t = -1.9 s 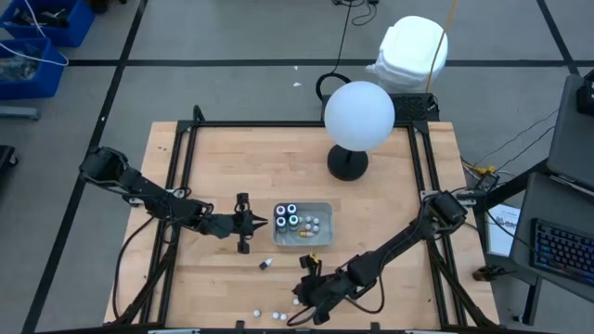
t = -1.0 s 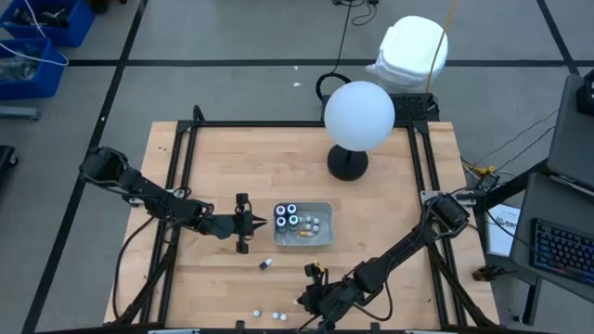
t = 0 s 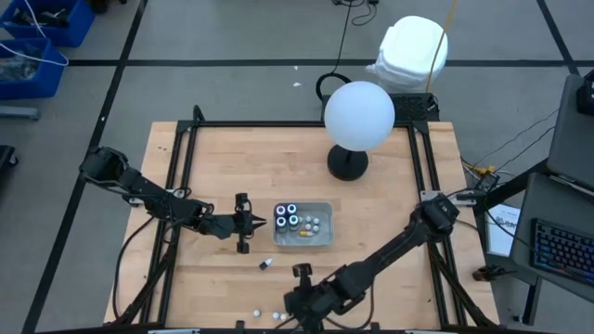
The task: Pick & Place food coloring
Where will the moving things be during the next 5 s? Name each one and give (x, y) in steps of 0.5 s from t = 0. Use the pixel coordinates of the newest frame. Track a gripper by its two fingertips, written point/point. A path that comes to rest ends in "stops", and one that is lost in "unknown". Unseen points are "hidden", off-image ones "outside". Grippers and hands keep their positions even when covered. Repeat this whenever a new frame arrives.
robot's right gripper: (292, 304)/(292, 304) (292, 310)/(290, 301) (294, 315)/(291, 299) (295, 310)/(292, 296) (294, 310)/(292, 297) (294, 309)/(292, 298) (292, 304)/(291, 297) (292, 299)/(291, 296) (303, 277)/(302, 274) (326, 226)/(326, 223) (312, 220)/(312, 217)

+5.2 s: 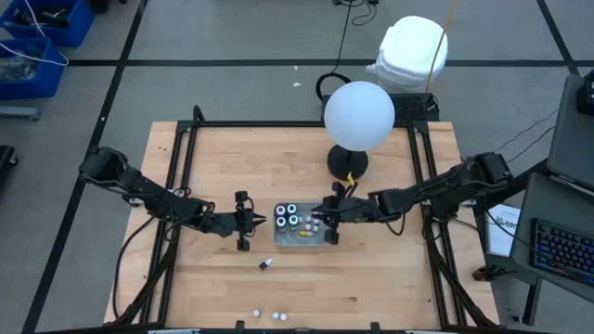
robot's left gripper: (267, 218)/(267, 220) (267, 218)/(267, 220) (267, 217)/(267, 219) (267, 217)/(267, 219) (267, 217)/(267, 219) (267, 217)/(267, 219) (266, 217)/(267, 219) (266, 215)/(267, 218) (267, 209)/(267, 211) (262, 249)/(262, 252) (247, 301)/(247, 303)
robot's right gripper: (310, 214)/(311, 211) (312, 208)/(313, 205) (313, 205)/(314, 203) (311, 210)/(311, 207) (310, 212)/(312, 205) (316, 207)/(318, 199) (341, 212)/(341, 212) (359, 203)/(359, 203) (365, 203)/(365, 203) stops

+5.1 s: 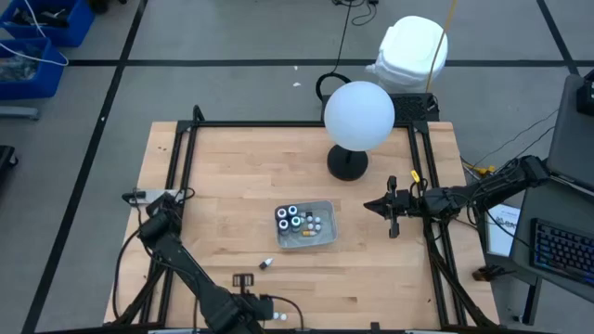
robot's left gripper: (250, 305)/(250, 310) (259, 306)/(256, 321) (259, 308)/(256, 323) (256, 306)/(253, 318) (257, 304)/(256, 316) (256, 309)/(255, 318) (259, 310)/(258, 321) (258, 313)/(257, 319) (265, 308)/(264, 314) (300, 249)/(299, 254) (330, 207)/(329, 212)

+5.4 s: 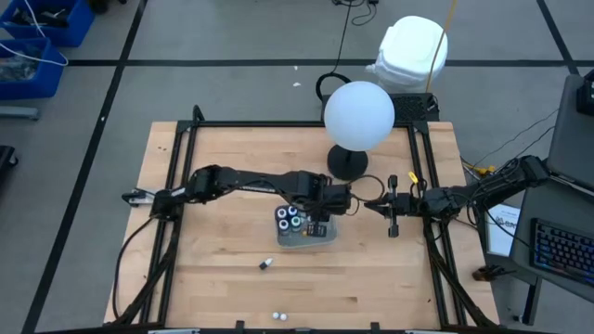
robot's left gripper: (328, 208)/(327, 213) (325, 204)/(325, 210) (323, 204)/(322, 209) (323, 203)/(322, 211) (323, 198)/(321, 211) (261, 234)/(261, 234) (255, 252)/(255, 253) (244, 236)/(244, 236) (239, 217)/(239, 217) (244, 210)/(243, 212) (236, 218)/(235, 220)
robot's right gripper: (364, 204)/(364, 204) (364, 204)/(364, 204) (364, 204)/(364, 204) (364, 204)/(364, 204) (364, 204)/(364, 204) (364, 204)/(364, 204) (364, 204)/(364, 204) (363, 201)/(363, 201) (362, 200)/(362, 200) (355, 208)/(355, 208) (321, 253)/(321, 253)

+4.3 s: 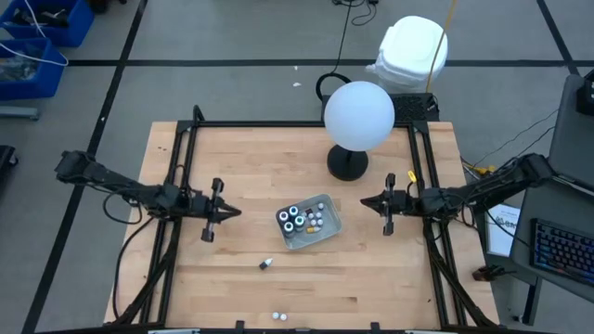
robot's left gripper: (242, 212)/(242, 213) (244, 209)/(244, 212) (229, 215)/(229, 217) (232, 199)/(232, 201) stops
robot's right gripper: (360, 201)/(360, 201) (331, 232)/(331, 232) (317, 273)/(317, 273) (289, 306)/(289, 306) (281, 324)/(280, 321) (283, 325)/(281, 312) (284, 323)/(281, 311) (283, 322)/(281, 310) (282, 321)/(281, 312) (282, 317)/(281, 315) (295, 282)/(295, 278)

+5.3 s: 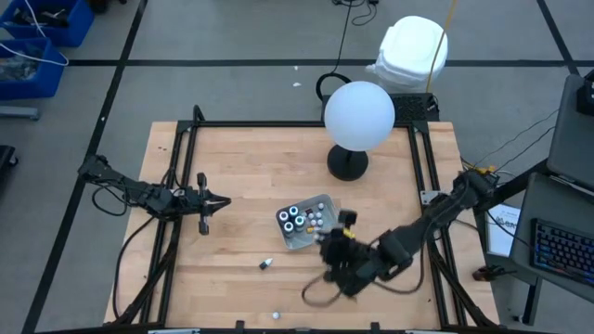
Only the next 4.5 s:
white-capped food coloring bottle: (318, 238) (320, 233) (323, 227) (325, 224) (325, 224) (325, 224) (324, 225) (319, 229) (315, 233) (311, 237)
robot's right gripper: (315, 237)/(316, 234) (319, 213)/(320, 211) (322, 210)/(323, 208) (324, 209)/(325, 207) (322, 212)/(323, 210) (322, 212)/(324, 209) (322, 213)/(324, 209) (324, 214)/(326, 211) (324, 215)/(326, 210) (317, 220)/(319, 215)

